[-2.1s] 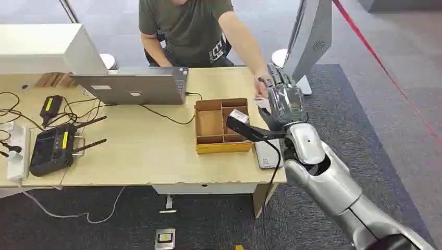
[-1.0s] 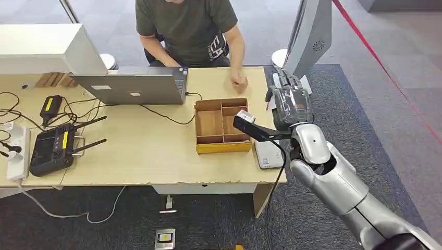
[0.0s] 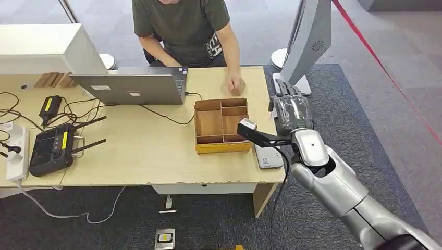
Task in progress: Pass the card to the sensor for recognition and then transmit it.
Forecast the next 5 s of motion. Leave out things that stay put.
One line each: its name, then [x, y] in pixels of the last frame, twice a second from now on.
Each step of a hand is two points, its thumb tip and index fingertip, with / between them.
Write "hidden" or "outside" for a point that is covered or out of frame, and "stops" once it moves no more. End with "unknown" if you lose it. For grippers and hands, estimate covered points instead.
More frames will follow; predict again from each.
robot hand: [271, 106]/[278, 95] [277, 112]/[282, 102] [274, 117]/[280, 108] [270, 123]/[276, 114] [266, 128]/[272, 119] [270, 132]/[276, 124] [268, 138]/[274, 129] [265, 142]/[271, 134] stops

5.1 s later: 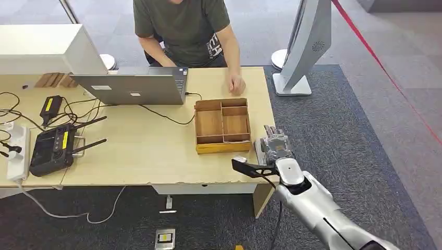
white ID card: hidden hidden hidden hidden hidden [254, 95] [252, 94] [250, 93] [249, 93] [243, 84] [221, 68]
robot hand: [264, 144]/[270, 137] [265, 144]/[271, 136] [266, 143]/[272, 135] [267, 139]/[273, 131] [264, 110]/[269, 99] [249, 92]/[256, 81] [243, 89]/[251, 80] [242, 89]/[250, 81] [243, 93]/[250, 83] [247, 98]/[251, 80] [258, 105]/[257, 69]
human hand on the right: [230, 89]/[234, 94] [230, 89]/[234, 94] [230, 89]/[234, 94] [230, 89]/[234, 94] [229, 89]/[234, 93] [228, 88]/[232, 94] [222, 81]/[230, 88] [219, 77]/[230, 84] [233, 88]/[242, 93] [236, 80]/[242, 83] [220, 67]/[225, 71]

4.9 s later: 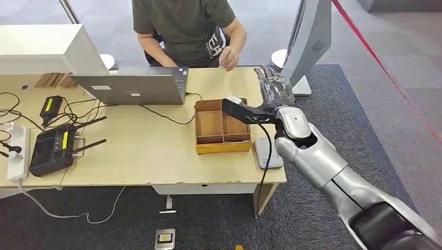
white ID card: [222, 64] [217, 81] stops
robot hand: [258, 105]/[257, 69] [265, 107]/[263, 71] [281, 122]/[280, 86] [286, 139]/[284, 97] [271, 155]/[276, 107] [254, 155]/[265, 113] [249, 154]/[256, 114] [244, 155]/[249, 116] [240, 156]/[242, 118] [233, 156]/[232, 121] [230, 161]/[227, 126]
human hand on the right: [220, 63]/[224, 68] [219, 80]/[225, 82] [214, 82]/[222, 87] [214, 82]/[219, 87] [214, 81]/[220, 86] [215, 79]/[221, 84] [217, 77]/[223, 81] [216, 63]/[224, 67] [217, 52]/[225, 55] stops

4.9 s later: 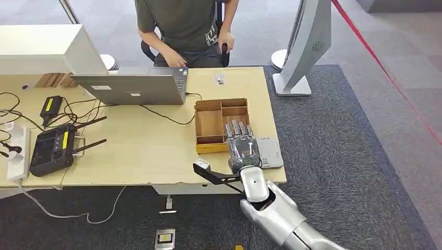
robot hand: [230, 160]/[227, 125] [229, 167]/[225, 132] [228, 169]/[225, 135] [227, 158]/[224, 123] [237, 154]/[235, 119] [245, 153]/[243, 120] [245, 153]/[242, 122] [243, 153]/[240, 125] [240, 148]/[238, 125] [237, 144]/[235, 126] [235, 144]/[237, 129]
human hand on the left: [186, 62]/[184, 68] [186, 63]/[183, 68] [176, 61]/[173, 67] [158, 45]/[153, 53] [155, 45]/[151, 54] [159, 50]/[154, 60] [165, 58]/[160, 66] [168, 59]/[163, 66] [174, 56]/[171, 64] [180, 54]/[178, 62] [181, 54]/[179, 63]
human hand on the right: [220, 50]/[227, 53] [219, 49]/[225, 53] [220, 48]/[227, 52] [221, 43]/[225, 50] [221, 44]/[224, 51] [220, 47]/[225, 54] [221, 55]/[228, 60] [219, 57]/[226, 62] [214, 51]/[221, 58] [210, 44]/[215, 53] [203, 41]/[202, 48]

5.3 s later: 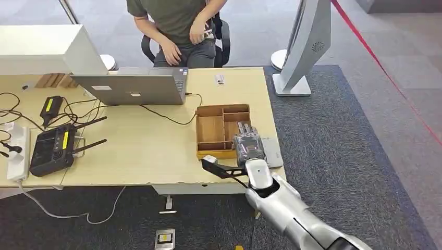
beige card: hidden hidden hidden hidden hidden hidden hidden hidden [221, 85] [218, 78] [216, 75]
robot hand: [235, 144]/[240, 131] [236, 146]/[241, 134] [237, 147]/[242, 135] [240, 146]/[245, 134] [238, 106]/[240, 84] [215, 96]/[216, 73] [204, 91]/[211, 70] [207, 93]/[213, 73] [213, 104]/[217, 83] [238, 110]/[241, 78] [288, 133]/[291, 98]
human hand on the left: [181, 54]/[179, 63] [182, 58]/[179, 65] [183, 62]/[179, 69] [184, 66]/[179, 71] [185, 67]/[180, 72] stops
human hand on the right: [200, 39]/[193, 44] [184, 42]/[180, 47] [176, 43]/[175, 49] [168, 43]/[170, 50] [171, 43]/[173, 49] [190, 48]/[203, 58] [195, 77]/[199, 87] [202, 83]/[209, 87] [210, 84]/[218, 87] [213, 74]/[218, 78] [213, 69]/[216, 74]

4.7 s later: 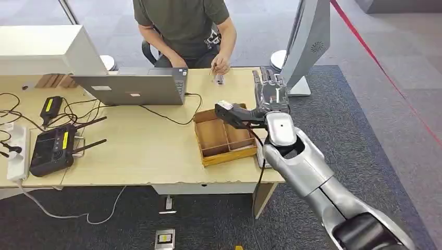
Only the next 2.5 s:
robot hand: [253, 110]/[255, 71] [311, 148]/[315, 116] [370, 186]/[375, 161] outside outside outside
human hand on the left: [188, 68]/[183, 73] [189, 67]/[183, 72] [190, 67]/[184, 71] [185, 64]/[177, 70] [177, 60]/[167, 68] [168, 56]/[157, 66]
human hand on the right: [213, 68]/[216, 73] [213, 69]/[216, 75] [213, 71]/[217, 77] [213, 72]/[217, 79] stops

